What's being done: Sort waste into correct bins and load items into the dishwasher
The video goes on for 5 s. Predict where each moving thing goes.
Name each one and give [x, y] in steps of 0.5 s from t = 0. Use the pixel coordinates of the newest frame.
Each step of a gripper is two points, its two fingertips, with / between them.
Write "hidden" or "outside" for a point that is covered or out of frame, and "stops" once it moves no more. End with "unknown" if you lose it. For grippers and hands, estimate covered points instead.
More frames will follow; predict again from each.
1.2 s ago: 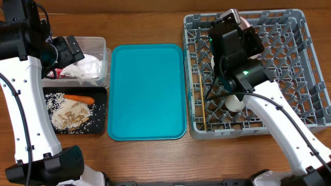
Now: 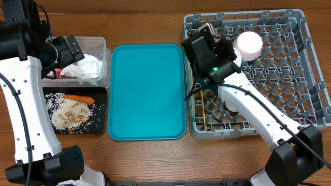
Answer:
robot's right gripper: [225, 47]/[231, 44] [215, 55]/[230, 48] [211, 51]/[246, 41] [209, 53]/[242, 42] [211, 55]/[246, 44] [252, 78]/[291, 69] [246, 97]/[276, 92] [239, 103]/[265, 98] [239, 104]/[264, 103] stops

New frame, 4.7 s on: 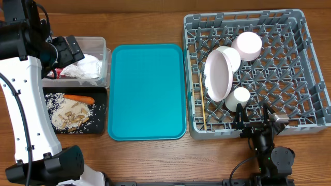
robot's left gripper: [51, 70]/[80, 56] [51, 71]/[80, 56] [41, 73]/[72, 57] [26, 104]/[64, 85] [64, 147]/[94, 131] [80, 114]/[104, 103] [99, 109]/[120, 106] [105, 114]/[126, 113] [102, 110]/[127, 112] [93, 108]/[121, 110] [91, 108]/[120, 110]

